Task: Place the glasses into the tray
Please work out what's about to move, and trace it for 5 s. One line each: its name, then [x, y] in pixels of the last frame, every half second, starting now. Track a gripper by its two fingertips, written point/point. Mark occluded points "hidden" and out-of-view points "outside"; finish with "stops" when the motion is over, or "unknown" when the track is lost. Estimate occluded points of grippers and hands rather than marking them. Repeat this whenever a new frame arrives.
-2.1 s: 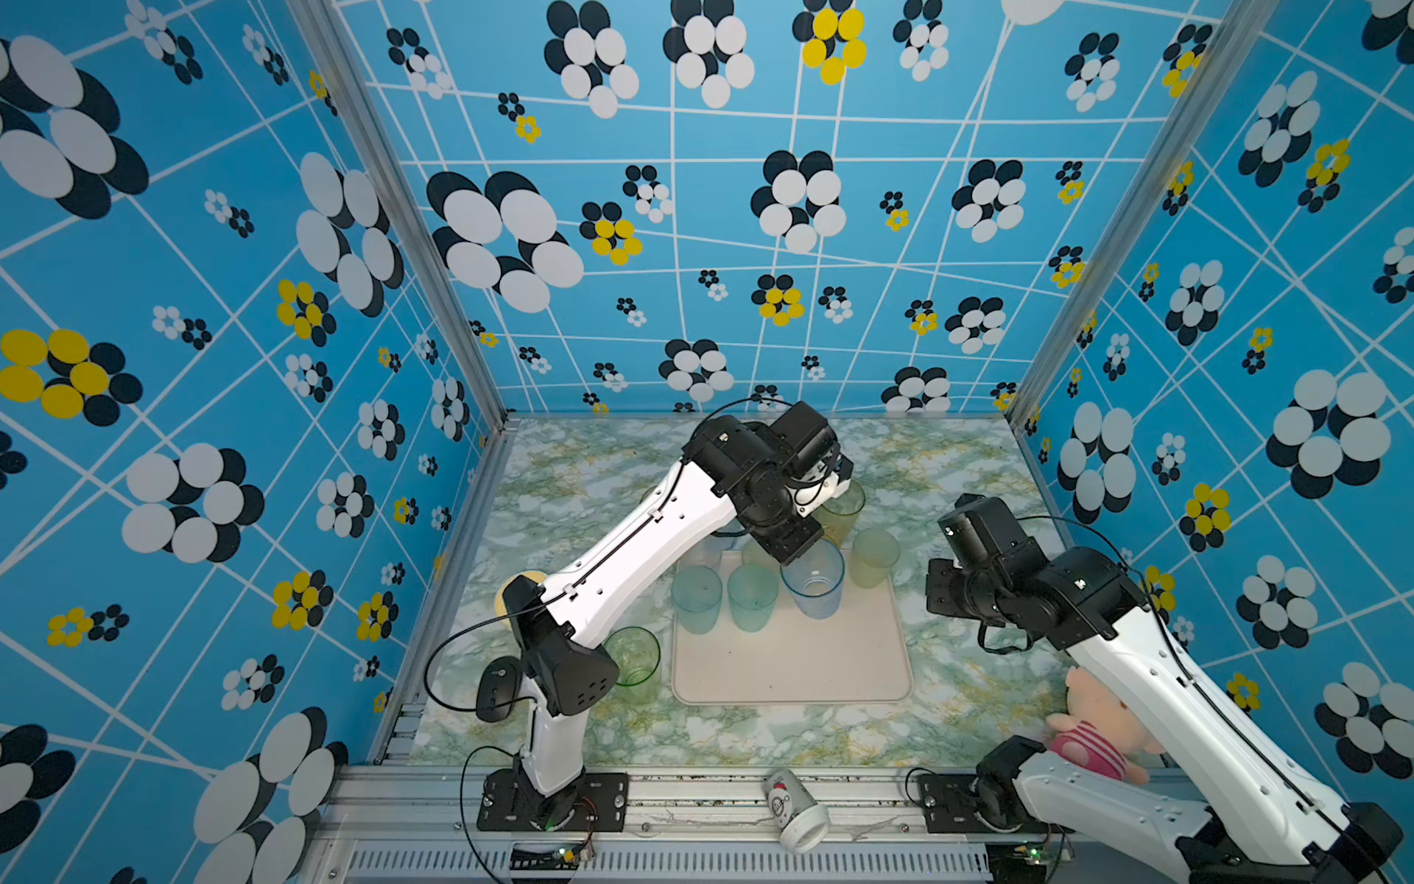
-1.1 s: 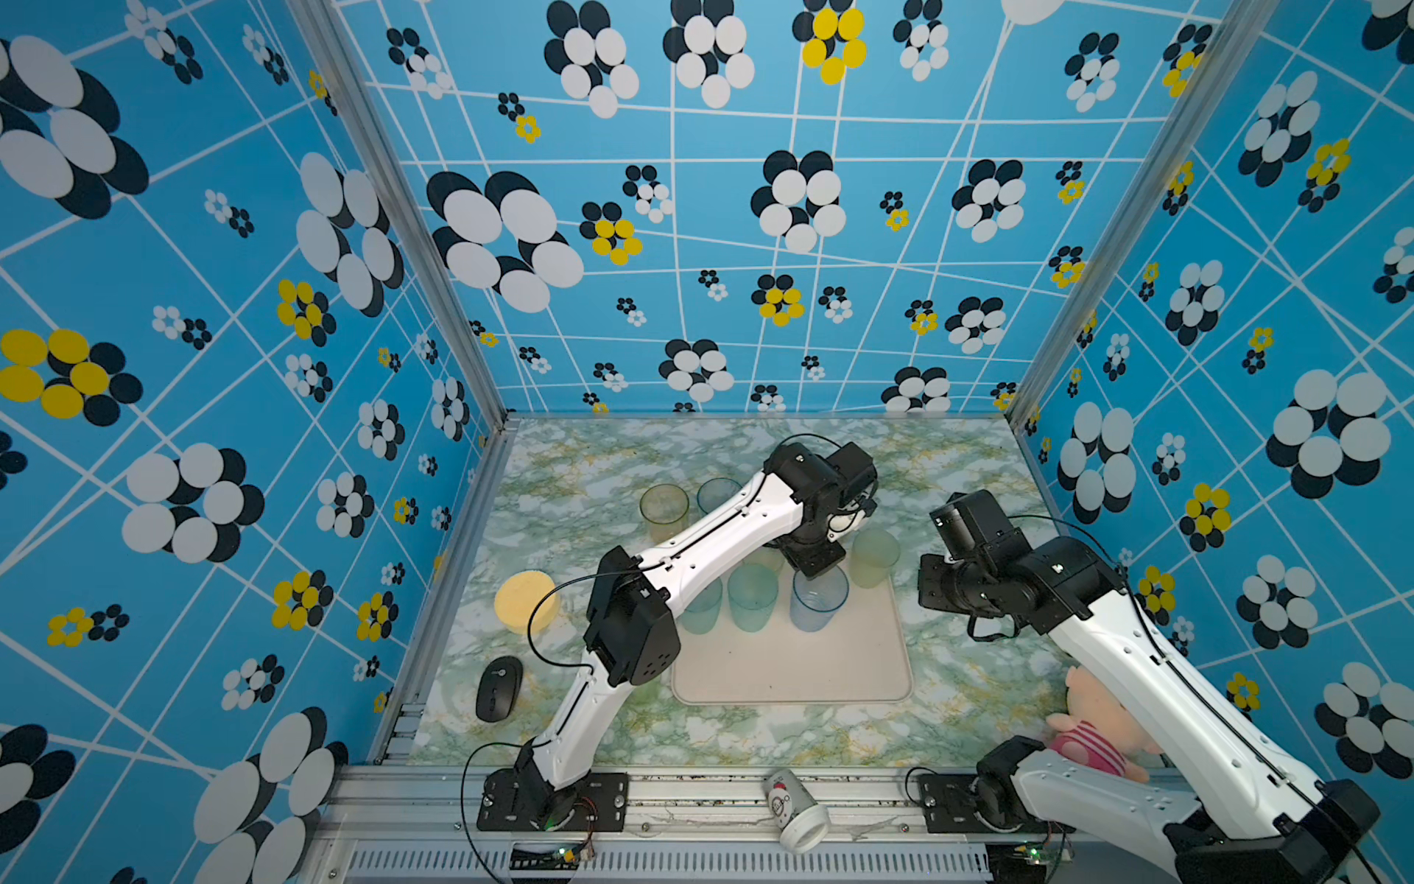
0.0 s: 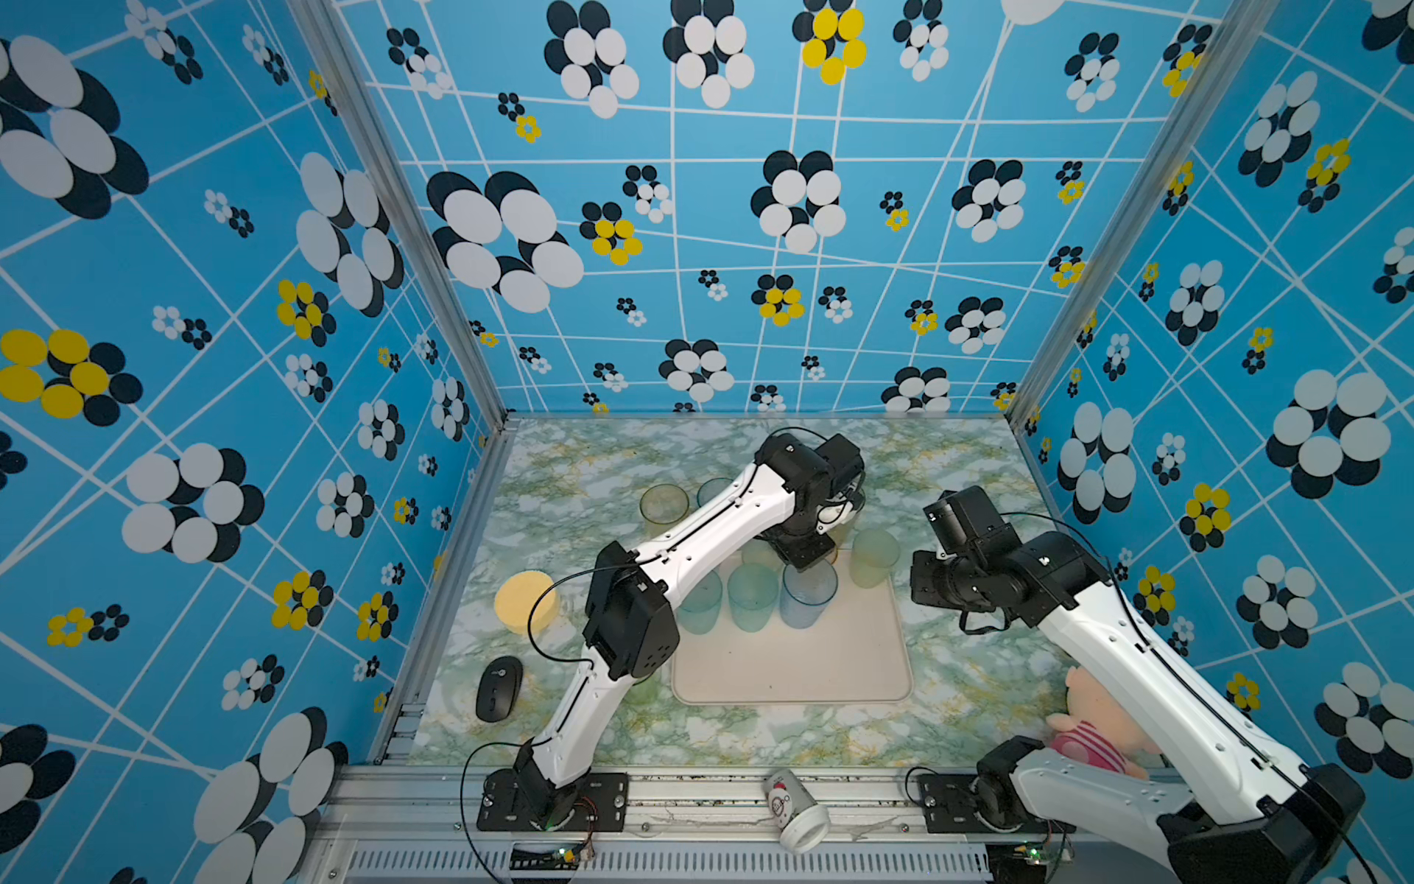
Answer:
robot's left gripper: [794, 556]/[795, 558] [793, 557]/[796, 562] [793, 555]/[799, 562] [791, 554]/[801, 566] [791, 552]/[801, 565] [778, 525]/[789, 536] [630, 487]/[648, 492] [548, 488]/[570, 488] [524, 493]/[550, 492] [512, 495]/[541, 495] [512, 497]/[542, 496]
robot's right gripper: [912, 581]/[935, 584] [911, 582]/[934, 585] [911, 583]/[933, 586] [911, 584]/[933, 587] [910, 584]/[934, 587] [910, 584]/[934, 587] [794, 591]/[815, 584] [660, 647]/[677, 632] [649, 648]/[665, 634] stops

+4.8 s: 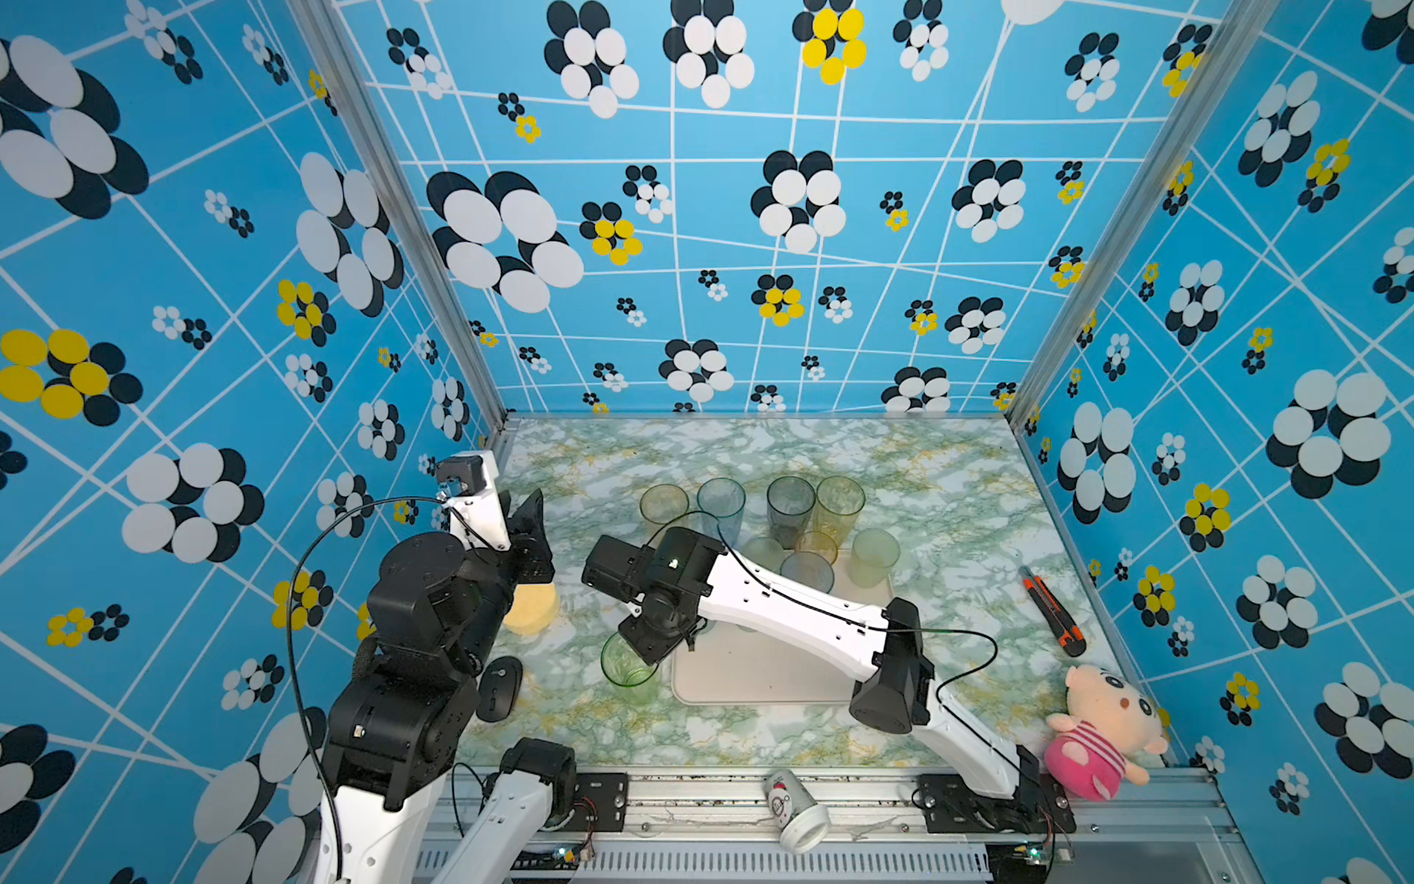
tall green glass: [632, 656] [632, 661] [641, 652] [737, 598] [880, 566] [897, 584] [870, 584] stops
robot's left gripper: [512, 497]/[541, 496] [511, 497]/[541, 496] [515, 496]/[545, 495] [534, 490]/[562, 490] [590, 485]/[613, 487] [611, 491]/[631, 493] [616, 495]/[635, 497] stops
robot's right gripper: [653, 645]/[663, 636] [650, 644]/[652, 642] [654, 639]/[656, 638] [741, 581]/[743, 580] [937, 545]/[940, 545] [933, 582]/[935, 582] [898, 577]/[899, 577] stops

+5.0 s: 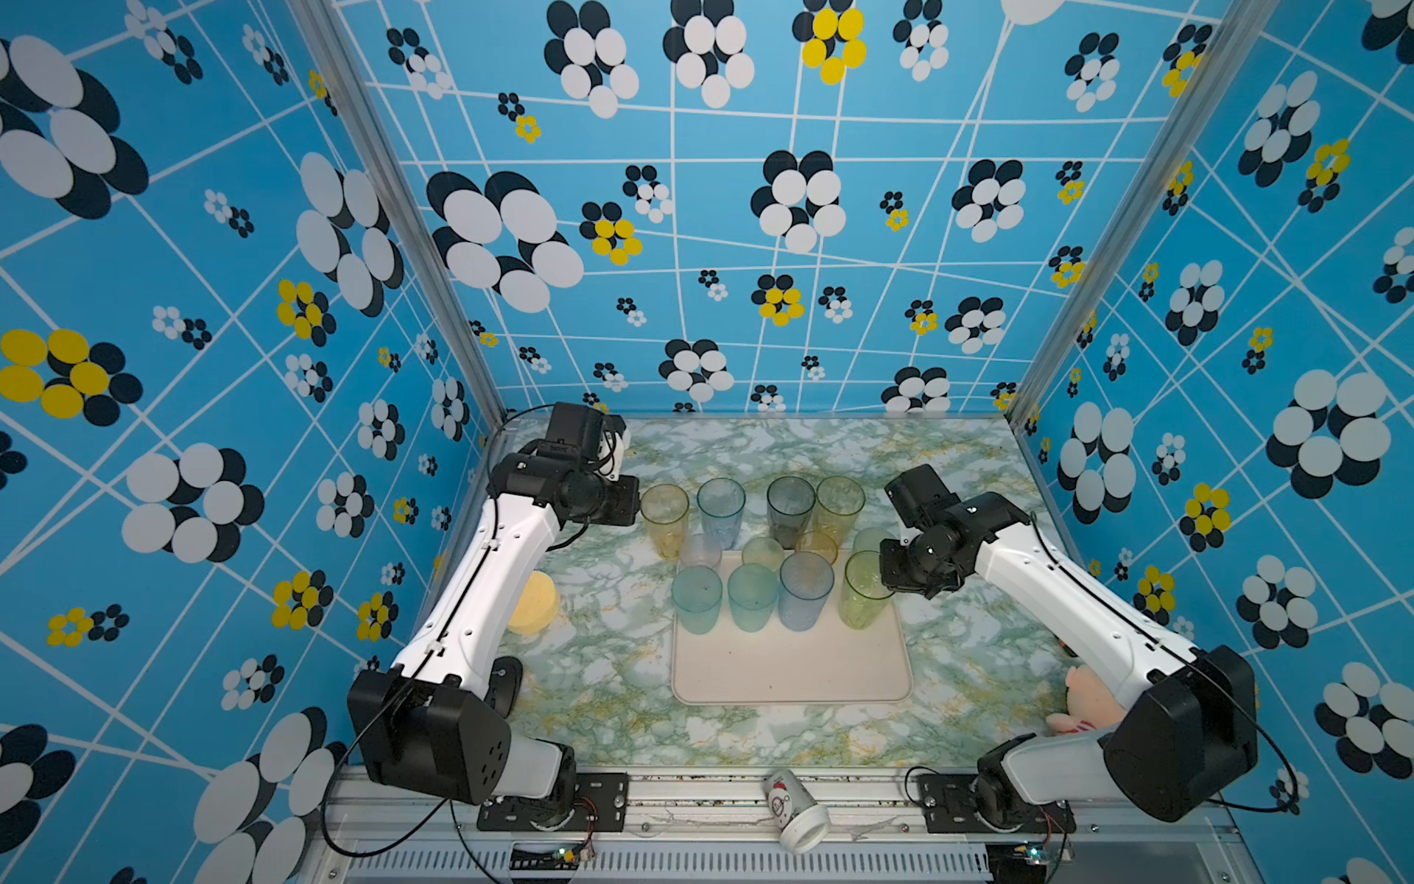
tall amber glass: [667, 522] [667, 522] [667, 522] [667, 522] [667, 522] [667, 522] [667, 522] [667, 522] [667, 522] [653, 502] [641, 510]
robot's left gripper: [619, 502]/[638, 503] [620, 507]/[634, 508] [623, 496]/[636, 497] [626, 497]/[638, 498] [628, 497]/[640, 498] [632, 500]/[643, 501] [642, 493]/[651, 495] [641, 496]/[646, 497] [642, 496]/[644, 497] [628, 480]/[630, 480] [605, 488]/[608, 489]
robot's right gripper: [889, 581]/[902, 582] [901, 557]/[923, 559] stops

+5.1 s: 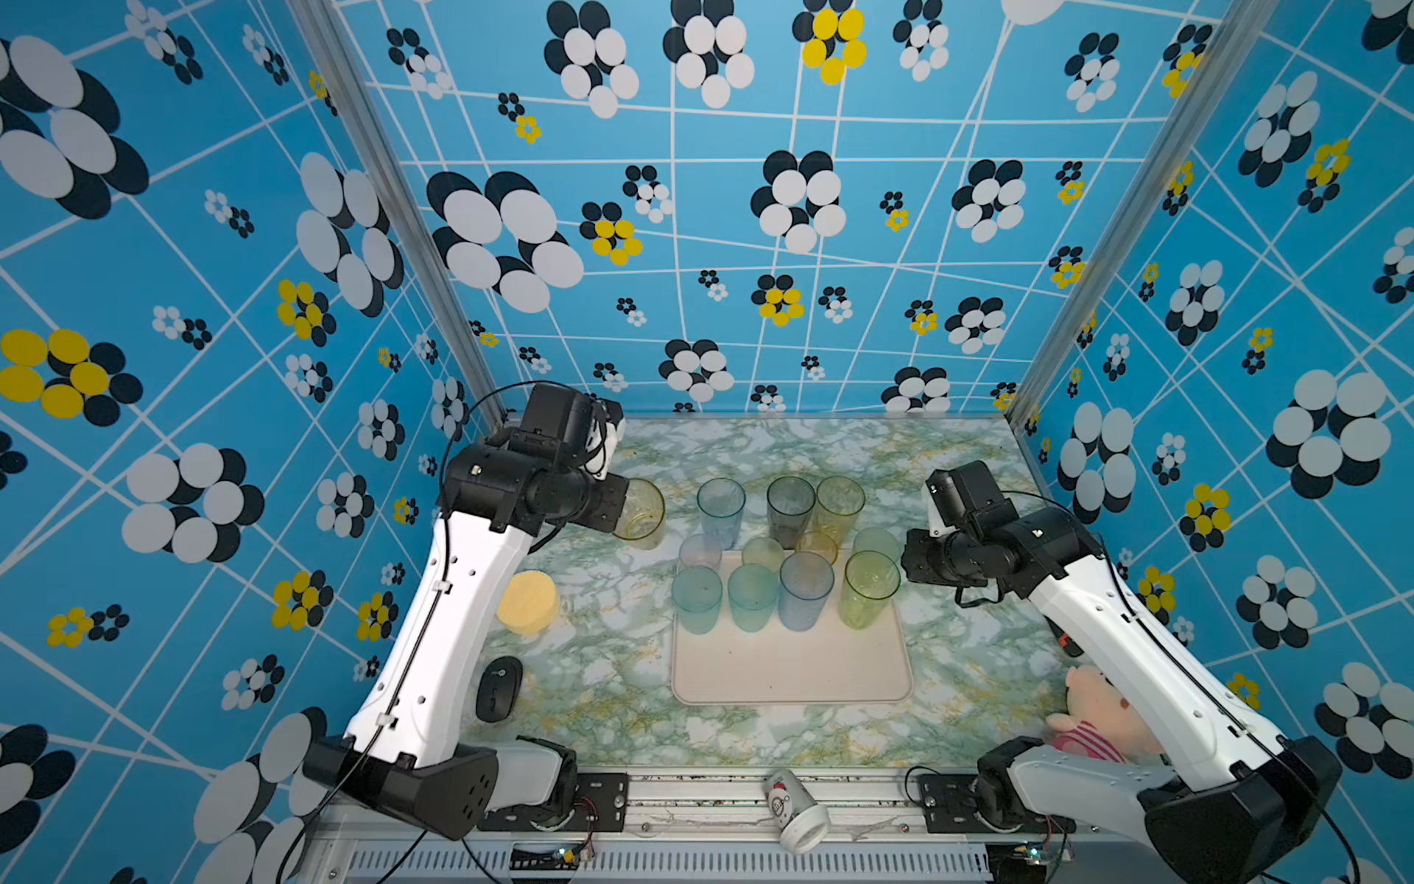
tall amber glass: [639, 513] [661, 572] [683, 632] [692, 641] stops
robot's left gripper: [608, 499]/[611, 500] [639, 596]/[641, 596] [657, 610]/[659, 610] [668, 615]/[670, 615] [670, 620]/[672, 622] [674, 622]/[676, 623] [671, 620]/[681, 625] [670, 613]/[683, 620] [662, 552]/[674, 558] [674, 487]/[687, 490] [672, 480]/[683, 483]
robot's right gripper: [902, 561]/[924, 563] [896, 551]/[917, 553] [887, 548]/[908, 549] [882, 547]/[902, 548] [882, 547]/[902, 549] [881, 548]/[901, 549] [881, 548]/[901, 549] [880, 548]/[900, 549] [878, 549]/[898, 550] [872, 523]/[891, 524] [875, 499]/[888, 500]

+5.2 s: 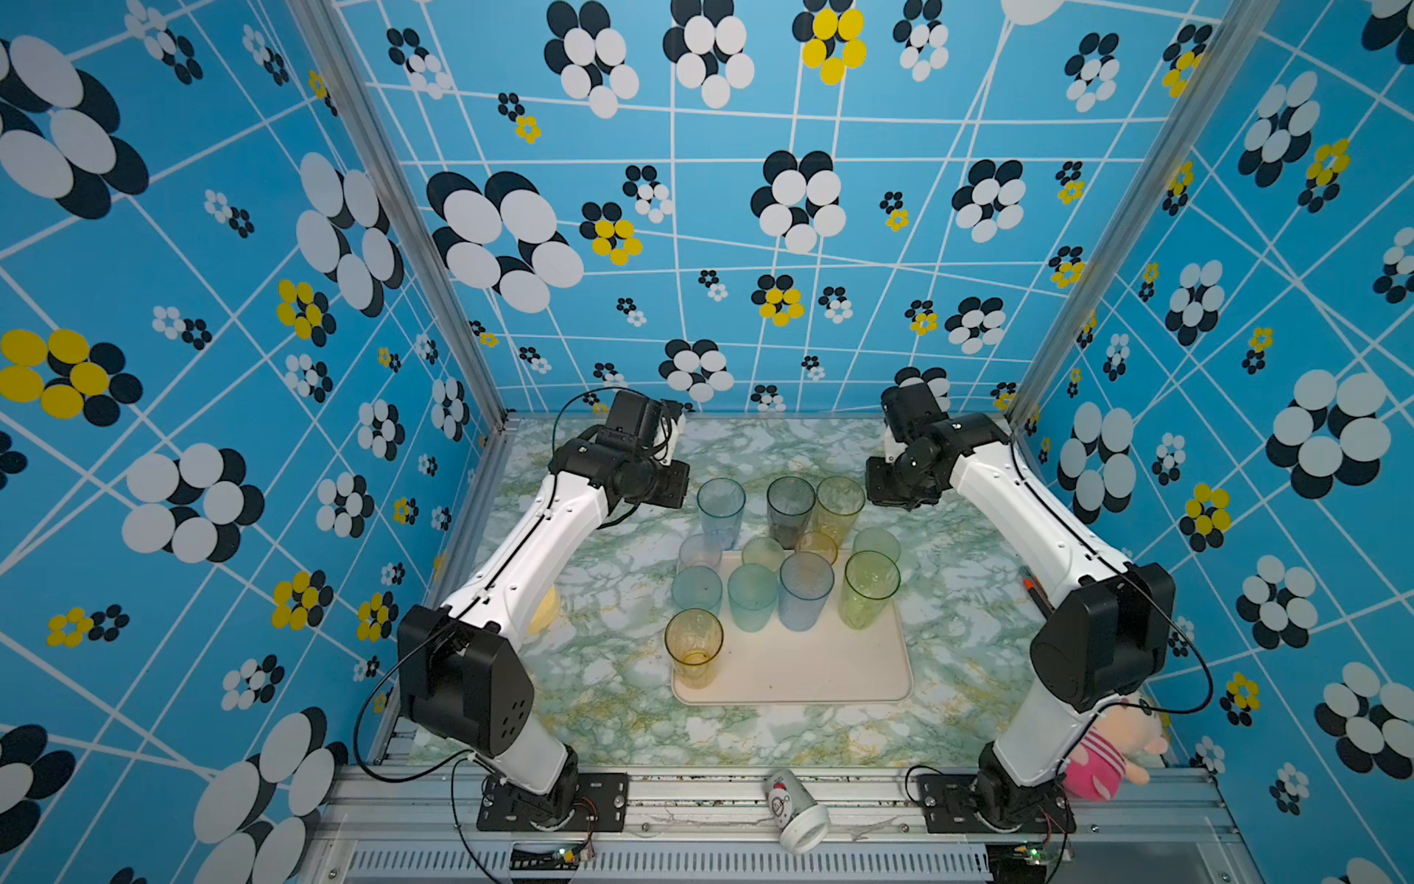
tall amber glass: [835, 513] [835, 513] [835, 513] [835, 513] [852, 491] [869, 470] [855, 500] [799, 596] [764, 643] [755, 646] [753, 648]
robot's right gripper: [873, 497]/[884, 497] [860, 488]/[871, 489] [860, 495]/[867, 496] [860, 496]/[865, 497] [862, 496]/[864, 496] [885, 470]/[886, 470] [896, 464]/[897, 464] [824, 586]/[825, 586] [788, 621]/[789, 621] stops

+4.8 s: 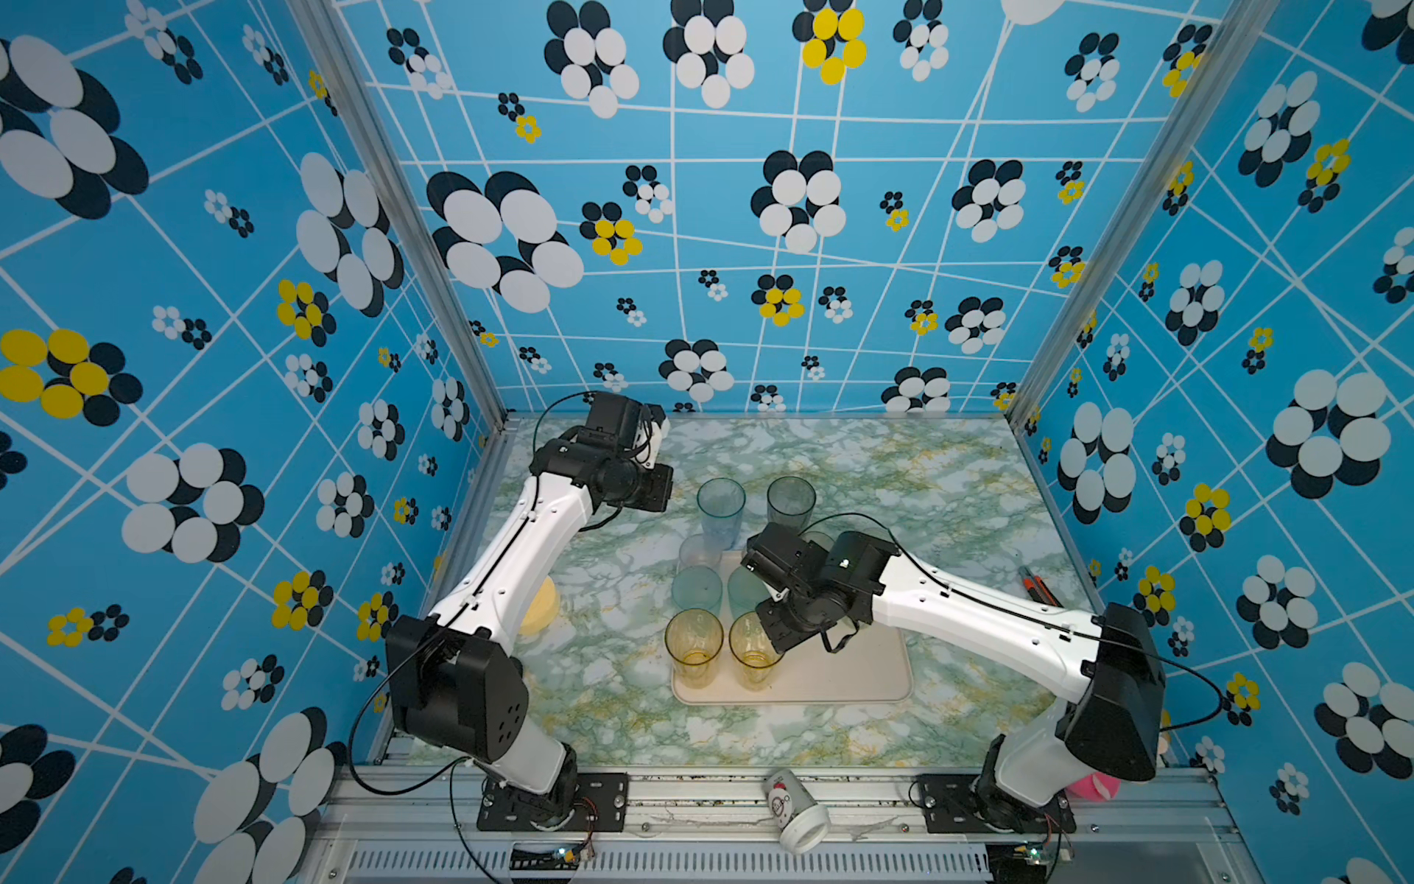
robot's left gripper: [657, 487]/[669, 489] [658, 488]/[670, 491] [658, 488]/[670, 490] [660, 491]/[671, 493] [679, 490]/[688, 492] [690, 483]/[700, 486] [689, 485]/[698, 488] [693, 488]/[703, 491] stops
robot's right gripper: [778, 627]/[779, 626] [777, 624]/[778, 624] [775, 626]/[781, 623] [774, 623]/[791, 614] [824, 556]/[846, 551] [862, 553]/[886, 550] [864, 551]/[888, 549] stops

